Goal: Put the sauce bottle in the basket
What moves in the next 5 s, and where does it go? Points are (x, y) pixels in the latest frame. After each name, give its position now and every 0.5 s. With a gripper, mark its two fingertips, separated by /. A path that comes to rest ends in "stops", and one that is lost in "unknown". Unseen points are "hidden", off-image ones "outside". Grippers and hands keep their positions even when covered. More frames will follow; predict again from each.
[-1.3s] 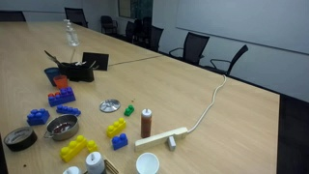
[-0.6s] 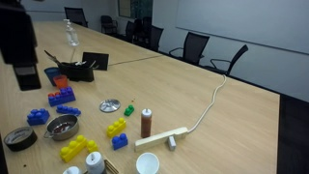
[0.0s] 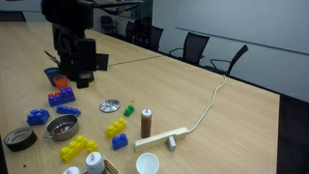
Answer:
red sauce bottle with white cap: (146, 124) (146, 124) (146, 124) (146, 124) (146, 124) (146, 124) (146, 124) (146, 124) (145, 122) (142, 120) (135, 122)
gripper: (84, 87)/(68, 72) (90, 87)/(74, 73) (126, 103)/(110, 91) (144, 106)/(129, 96) (146, 105)/(131, 96) (150, 113)/(136, 103) (154, 120)/(141, 111) (152, 120)/(143, 114) (151, 119)/(143, 114) (151, 114)/(142, 109) (139, 120)/(133, 112)

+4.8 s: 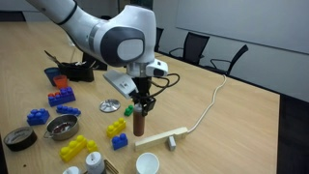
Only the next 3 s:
red sauce bottle with white cap: (139, 119) (130, 127) (137, 150) (106, 164) (93, 168) hidden hidden
grey bottle with white cap: (97, 167) (97, 167) (97, 167) hidden hidden hidden (85, 159)
gripper: (145, 116)/(138, 109) (134, 128)/(129, 117) (132, 150)/(131, 135) (98, 167)/(102, 150) (84, 172)/(91, 156) (87, 172)/(93, 155) (106, 170)/(112, 144)

